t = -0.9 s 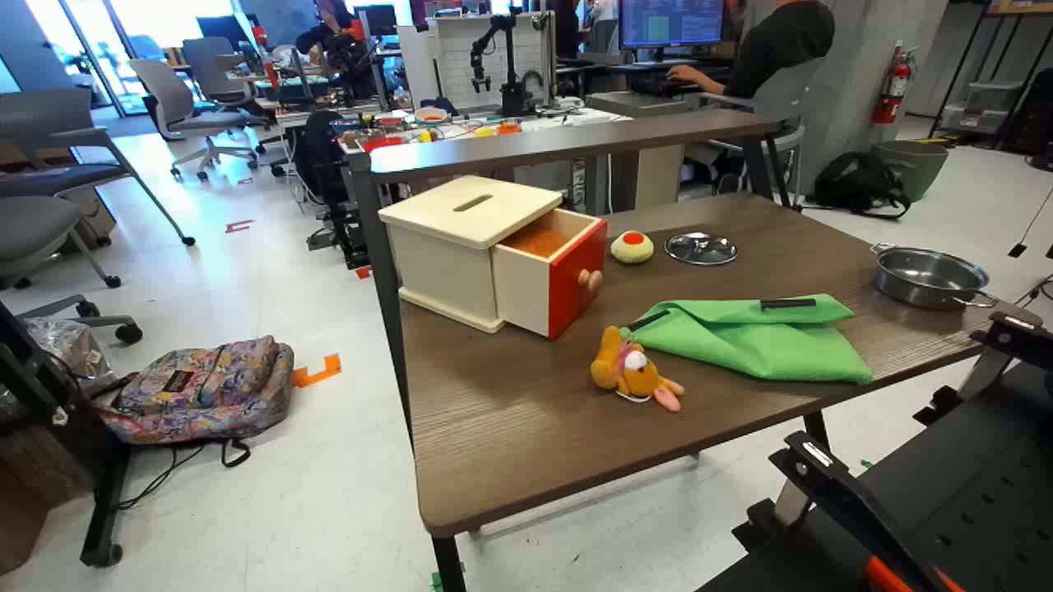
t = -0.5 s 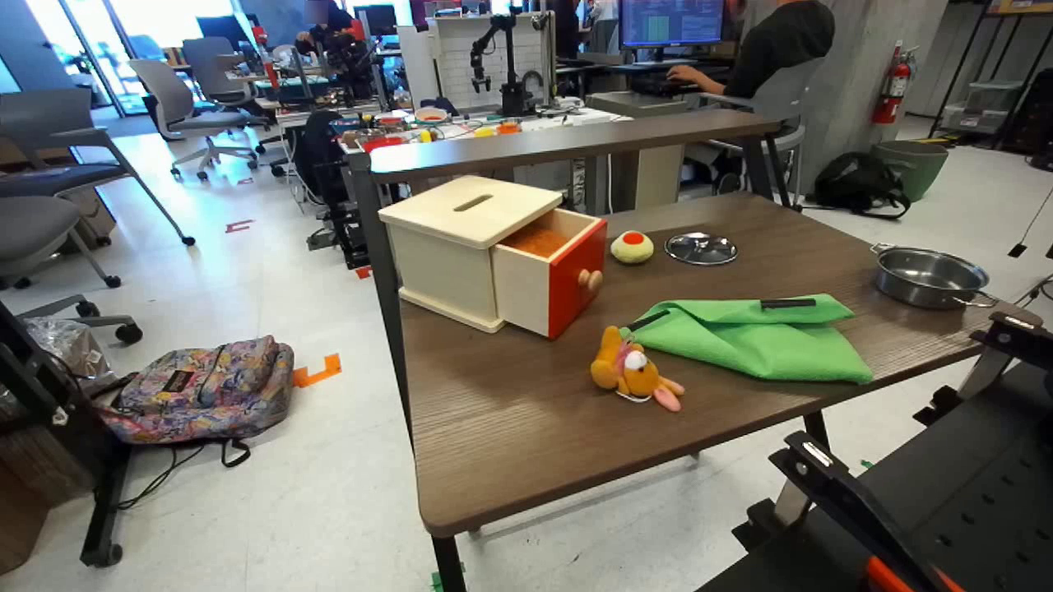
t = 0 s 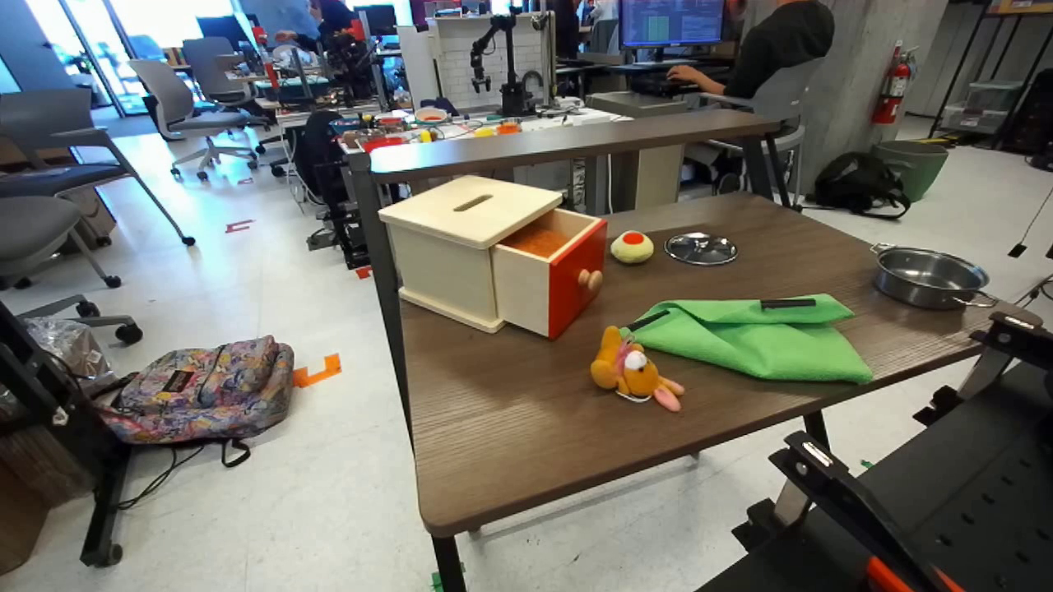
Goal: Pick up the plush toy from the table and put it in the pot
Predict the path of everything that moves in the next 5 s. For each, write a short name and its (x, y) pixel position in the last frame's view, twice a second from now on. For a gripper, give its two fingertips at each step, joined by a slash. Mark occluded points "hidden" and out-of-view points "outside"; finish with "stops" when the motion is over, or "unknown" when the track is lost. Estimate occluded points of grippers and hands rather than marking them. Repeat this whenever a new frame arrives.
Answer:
round green plush toy with red spot: (632, 247) (632, 247) (632, 247) (632, 247) (632, 247) (632, 247) (632, 247) (633, 248) (640, 235) (713, 205) (810, 170)
gripper: outside (881, 3)/outside (766, 87)/(684, 63) (731, 181)/(659, 169) (697, 216)/(628, 208) (675, 222)/(610, 214) (667, 236)/(603, 229) (648, 257)/(615, 254) (637, 249)/(627, 247) (691, 209)/(679, 208) (805, 174)/(792, 172)

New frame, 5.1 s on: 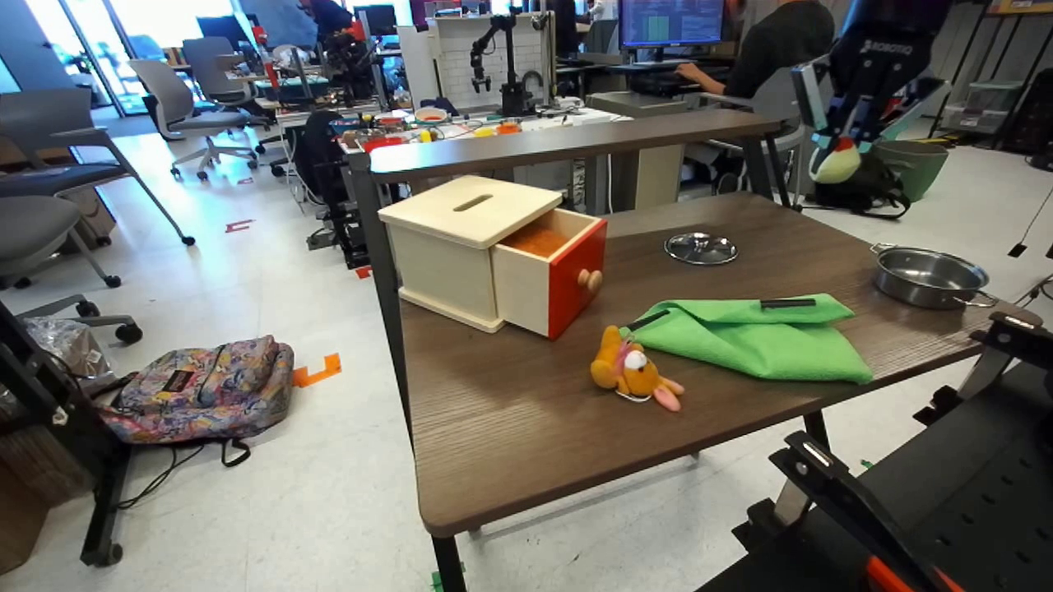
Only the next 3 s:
round green plush toy with red spot: (836, 161) (905, 191) (931, 227) (940, 238) (949, 251) (938, 275) (931, 275)
gripper: (835, 177)/(821, 175) (905, 208)/(891, 206) (930, 243)/(916, 240) (940, 253)/(926, 251) (956, 262)/(933, 258) (979, 260)/(902, 250) (992, 250)/(894, 237)

